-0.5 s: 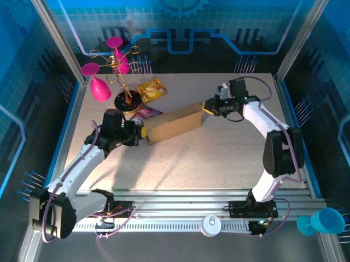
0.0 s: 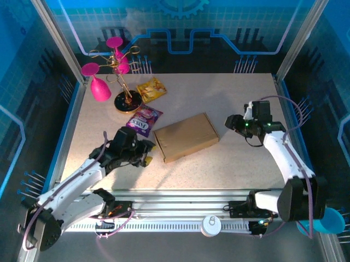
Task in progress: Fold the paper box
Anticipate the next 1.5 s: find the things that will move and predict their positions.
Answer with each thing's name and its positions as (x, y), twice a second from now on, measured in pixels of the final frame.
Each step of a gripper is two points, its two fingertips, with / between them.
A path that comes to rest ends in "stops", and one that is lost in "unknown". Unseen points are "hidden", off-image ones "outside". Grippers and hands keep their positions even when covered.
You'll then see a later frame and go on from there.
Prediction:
robot's left gripper: (152, 157)/(155, 148) (94, 147)/(113, 134) (101, 148)/(121, 144) (108, 129)/(126, 127)
robot's right gripper: (227, 123)/(235, 128) (238, 118)/(259, 122) (226, 130)/(246, 127) (227, 126)/(245, 124)

